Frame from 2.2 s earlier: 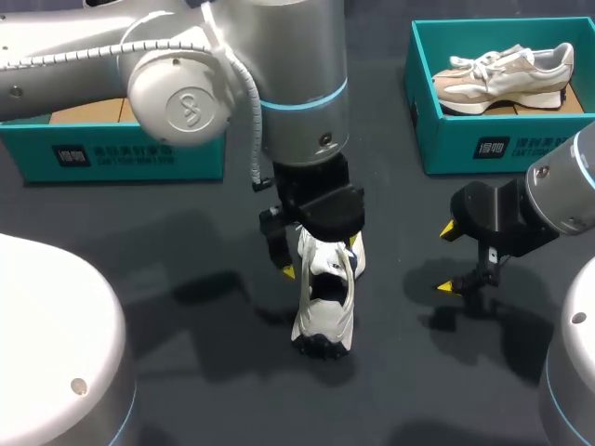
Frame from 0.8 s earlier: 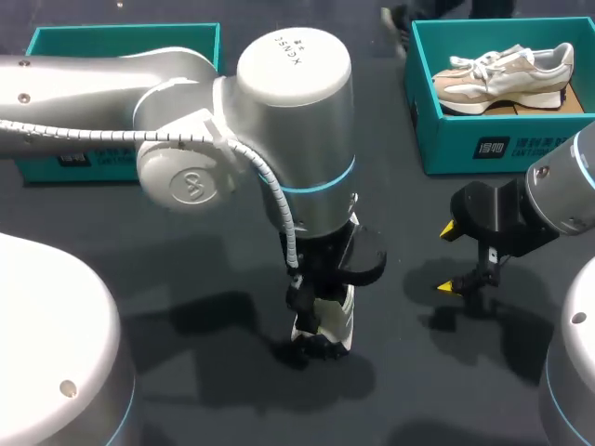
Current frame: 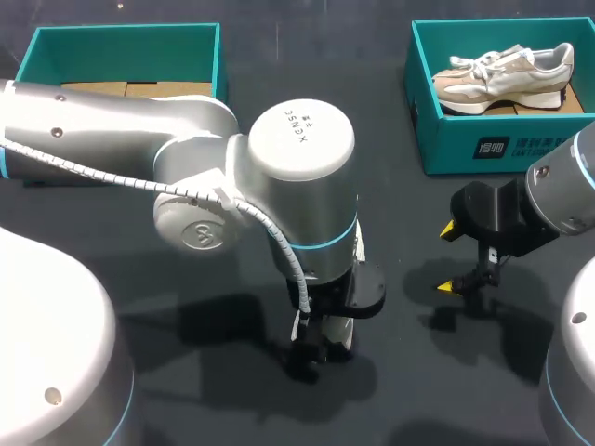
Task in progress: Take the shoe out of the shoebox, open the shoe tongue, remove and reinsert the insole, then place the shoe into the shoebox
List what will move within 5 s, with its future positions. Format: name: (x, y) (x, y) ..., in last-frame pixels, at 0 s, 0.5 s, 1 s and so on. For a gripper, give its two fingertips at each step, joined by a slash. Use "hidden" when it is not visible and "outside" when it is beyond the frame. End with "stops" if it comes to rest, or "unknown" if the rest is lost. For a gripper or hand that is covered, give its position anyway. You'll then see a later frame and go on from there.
white and navy sneaker: (329, 282) (328, 282) (318, 259) (308, 235) (297, 212) (280, 174) (254, 126) (218, 80) (193, 52) (130, 27) (94, 16)
robot's left gripper: (328, 310)/(320, 358) (324, 325)/(319, 363) (320, 335)/(319, 349) (320, 326)/(318, 338) (287, 274)/(285, 285) (263, 222)/(261, 232) (249, 191)/(246, 200) (186, 129)/(182, 138) (181, 118)/(177, 127) (110, 73)/(106, 81) (70, 43)/(66, 49)

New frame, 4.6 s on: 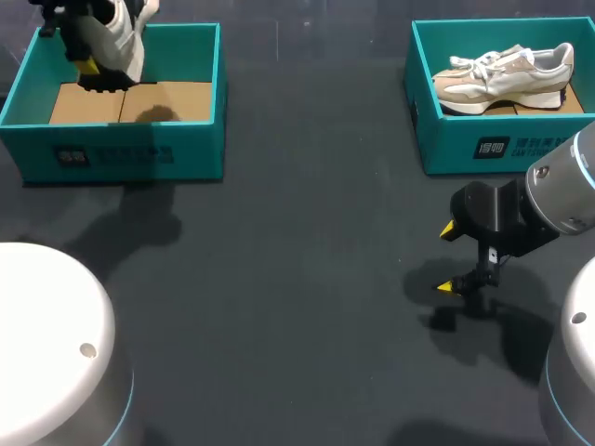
white and navy sneaker: (115, 22) (89, 14) (62, 6) (52, 3) (54, 4) (66, 11) (80, 20) (91, 29) (92, 51) (92, 66) (93, 69)
robot's left gripper: (97, 66)/(93, 74) (70, 41)/(66, 47) (51, 33)/(47, 39) (19, 21)/(13, 26) (4, 13)/outside outside outside outside (1, 54)/outside (4, 71)/outside (5, 73)/outside

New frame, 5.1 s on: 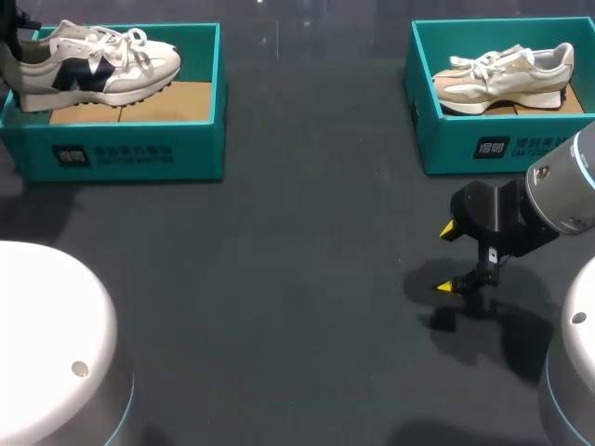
white and navy sneaker: (93, 70) (98, 78) (105, 91) (109, 100) (113, 106) (119, 112) (125, 117) stops
robot's left gripper: (7, 73)/outside (13, 75)/(3, 73) (22, 90)/(13, 88) (27, 101)/(18, 99) (33, 108)/(24, 106) (43, 116)/(35, 114) (48, 125)/(40, 123) (49, 130)/(41, 128) (47, 131)/(39, 130) (53, 130)/(34, 127) (62, 123)/(32, 118)

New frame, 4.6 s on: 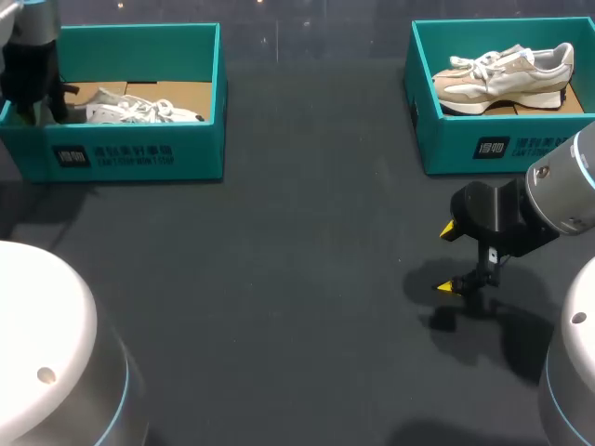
robot's left gripper: (54, 129)/(33, 125) (63, 120)/(32, 115) (67, 99)/(31, 95) (57, 76)/(9, 72) (35, 65)/outside (25, 65)/outside stops
robot's right gripper: (442, 291)/(444, 244) (442, 291)/(444, 244) (442, 291)/(444, 244) (442, 291)/(444, 244) (442, 291)/(444, 244) (442, 291)/(444, 244) (439, 249)/(453, 209) (445, 194)/(470, 160) (442, 163)/(477, 134) (463, 99)/(510, 83) (483, 70)/(532, 54)

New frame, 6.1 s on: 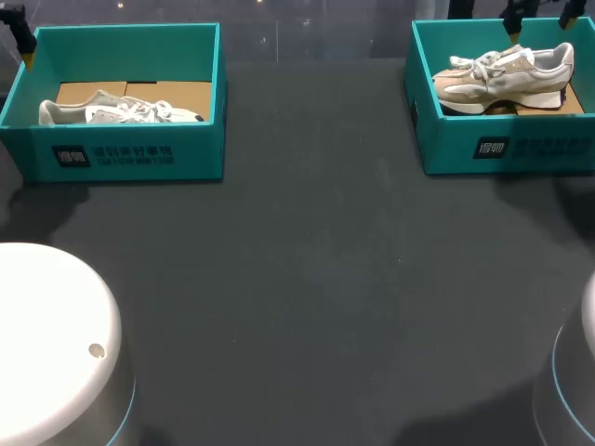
white and beige sneaker: (505, 80) (505, 80) (505, 80) (505, 80) (505, 80) (505, 80) (505, 80) (505, 80) (505, 80) (502, 75) (502, 67)
robot's right gripper: (513, 41)/(558, 28) (536, 28)/(582, 17) (543, 24)/(588, 15) (552, 29)/outside (552, 44)/outside (552, 57)/(584, 54) (549, 66)/(579, 64) (548, 72)/(579, 70) (546, 76)/(575, 74) (553, 78)/(570, 76) (561, 70)/(567, 70)

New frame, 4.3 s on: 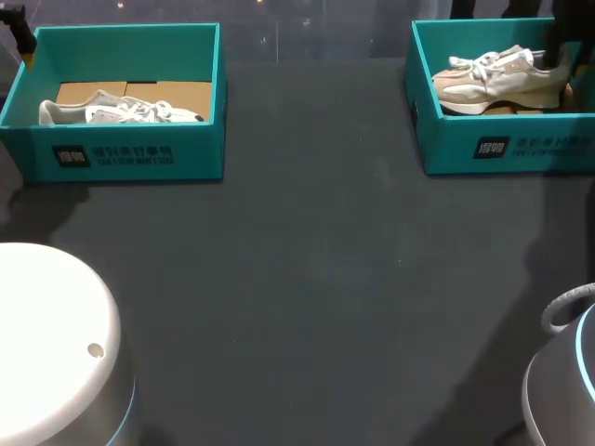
white and beige sneaker: (503, 80) (501, 69) (503, 63) (509, 46) (512, 31) (513, 18) (517, 3) (511, 0) (494, 5) (484, 18) (477, 30)
robot's right gripper: (551, 77)/(571, 76) (560, 73)/(567, 73) (563, 66)/(570, 65) (573, 47)/(580, 47) (581, 28)/(588, 27) (590, 11)/outside outside outside outside (574, 7)/(584, 5) (575, 12)/(585, 10)

